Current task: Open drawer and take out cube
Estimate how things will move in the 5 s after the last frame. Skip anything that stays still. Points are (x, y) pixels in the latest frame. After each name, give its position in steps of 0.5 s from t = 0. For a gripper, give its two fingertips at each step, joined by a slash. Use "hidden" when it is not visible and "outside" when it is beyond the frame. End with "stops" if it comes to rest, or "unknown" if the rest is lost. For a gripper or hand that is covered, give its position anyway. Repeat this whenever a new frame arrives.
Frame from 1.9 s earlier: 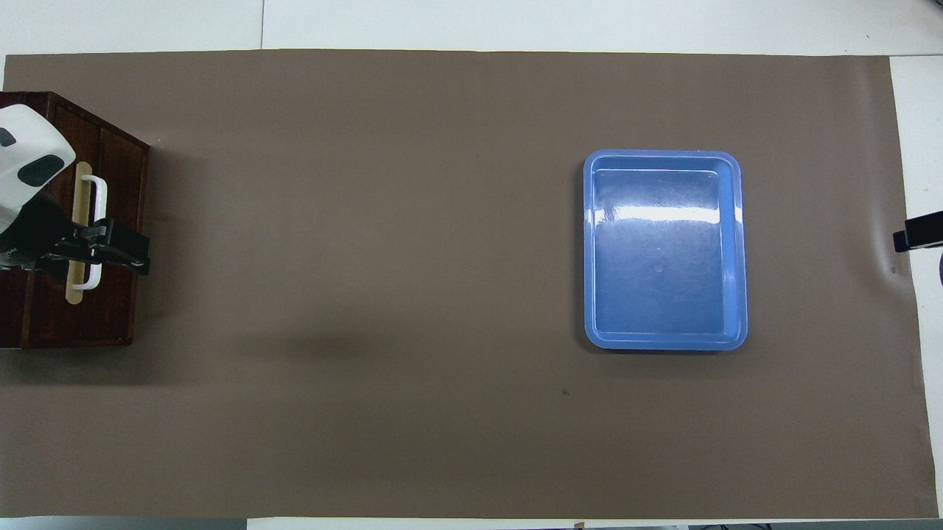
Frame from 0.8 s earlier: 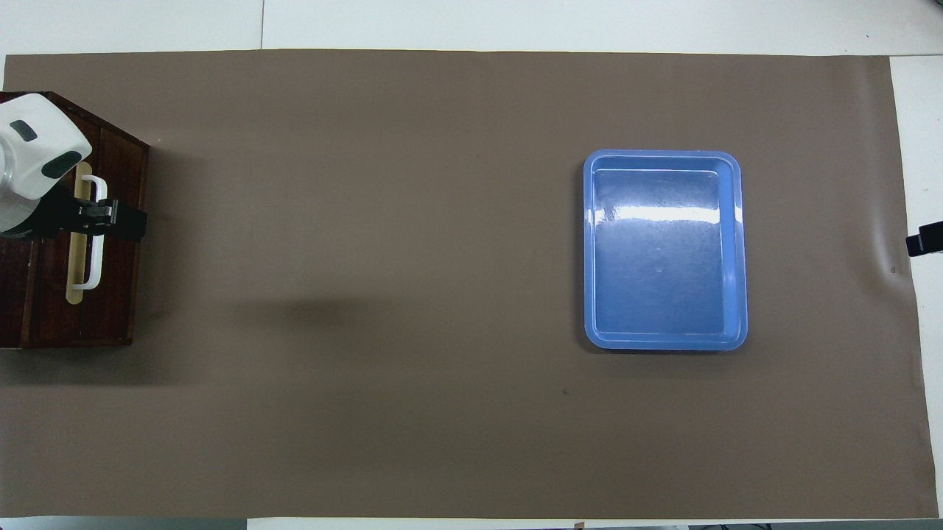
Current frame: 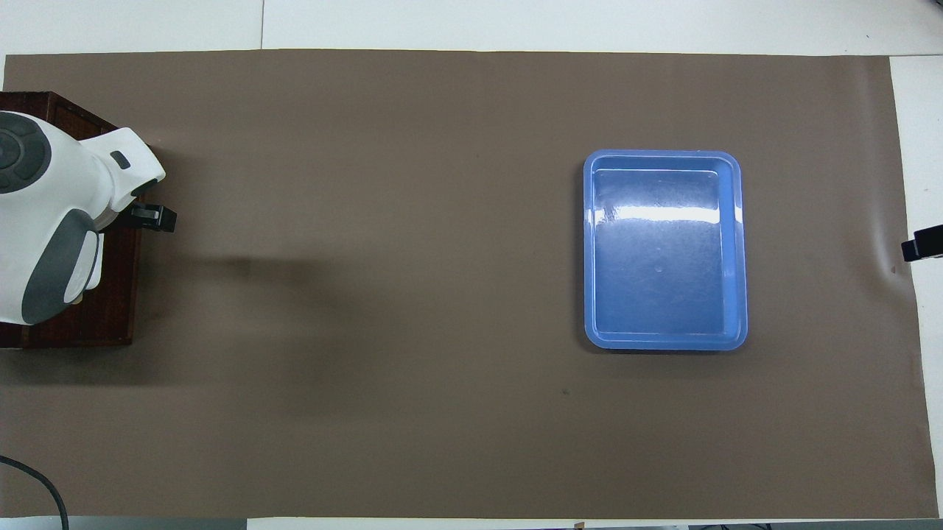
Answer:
wooden drawer with white handle: (26, 222) (26, 222) (78, 222) (108, 221) stops
yellow cube: hidden hidden hidden hidden (116, 247) (116, 247) (116, 247) (116, 247) (109, 242) (125, 227) (213, 216)
robot's left gripper: (149, 224)/(79, 214) (158, 237)/(90, 228) (218, 226)/(153, 223) (262, 229)/(198, 227) (214, 174)/(141, 190) (114, 174)/(44, 204) (109, 215)/(46, 246) (125, 220)/(67, 251) (115, 223)/(80, 241) (115, 196)/(81, 223) (219, 187)/(213, 227)
robot's right gripper: outside/(909, 252) outside/(906, 253) outside/(902, 254) outside/(896, 255) outside/(894, 256) outside/(876, 257) (942, 262)/(863, 261) (885, 283)/(810, 266) (753, 313)/(697, 263) (571, 292)/(546, 227) (476, 286)/(468, 220)

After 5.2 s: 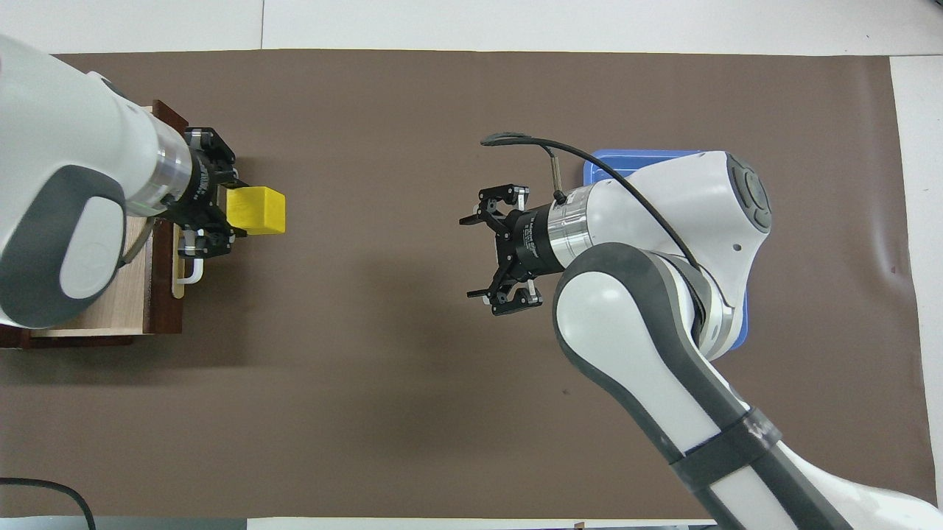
wooden drawer with white handle: (109, 221) (109, 221) (109, 221) (109, 221) (109, 221) (109, 221) (109, 221) (109, 221) (104, 222) (53, 222) (26, 222)
yellow cube: (256, 211) (395, 266) (427, 283) (432, 284) (433, 284) (435, 285) (463, 269) (528, 225) (658, 214) (671, 236) (655, 229)
robot's left gripper: (277, 201)/(279, 241) (383, 258)/(389, 296) (411, 267)/(417, 304) (413, 267)/(418, 304) (413, 267)/(418, 304) (413, 270)/(419, 307) (410, 264)/(417, 312) (289, 214)/(292, 276) (164, 202)/(165, 264) (95, 201)/(95, 263) (54, 205)/(53, 268)
robot's right gripper: (466, 297)/(458, 233) (457, 305)/(452, 243) (442, 317)/(433, 255) (432, 326)/(420, 266) (438, 323)/(427, 262) (434, 311)/(426, 269) (436, 304)/(430, 268) (501, 259)/(498, 223) (657, 231)/(655, 197) (662, 260)/(657, 230) (649, 250)/(644, 221)

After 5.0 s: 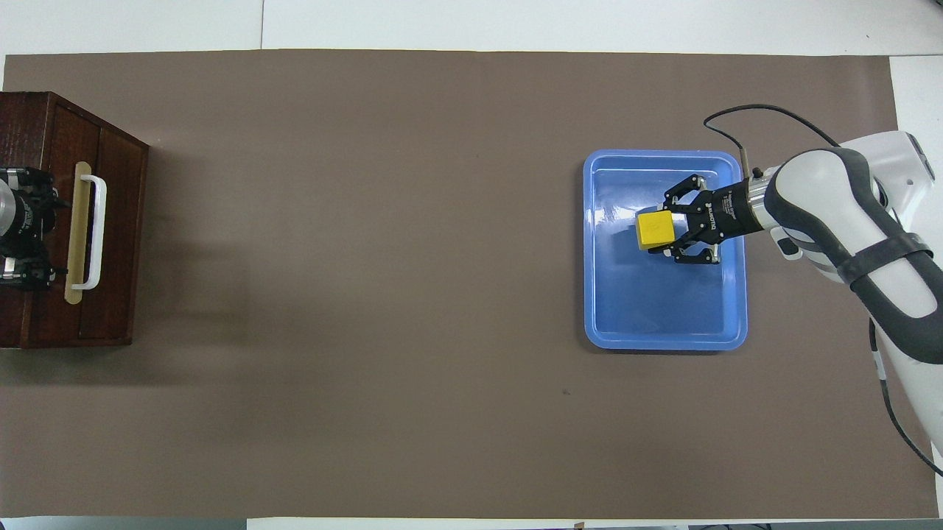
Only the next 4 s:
yellow cube: (656, 230) (638, 216) stops
robot's left gripper: (54, 206)/(53, 268) (60, 198)/(48, 262) (96, 238)/(26, 281) (132, 278)/(51, 299) (117, 282)/(34, 293) (97, 284)/(12, 291) (101, 257)/(18, 265) (103, 250)/(21, 256) (107, 249)/(26, 255)
robot's right gripper: (650, 251)/(646, 221) (631, 228)/(626, 199) (626, 228)/(622, 200) (627, 233)/(620, 195) (632, 234)/(623, 186) (695, 224)/(673, 171) (824, 239)/(761, 205) (909, 237)/(829, 244) (927, 260)/(842, 269)

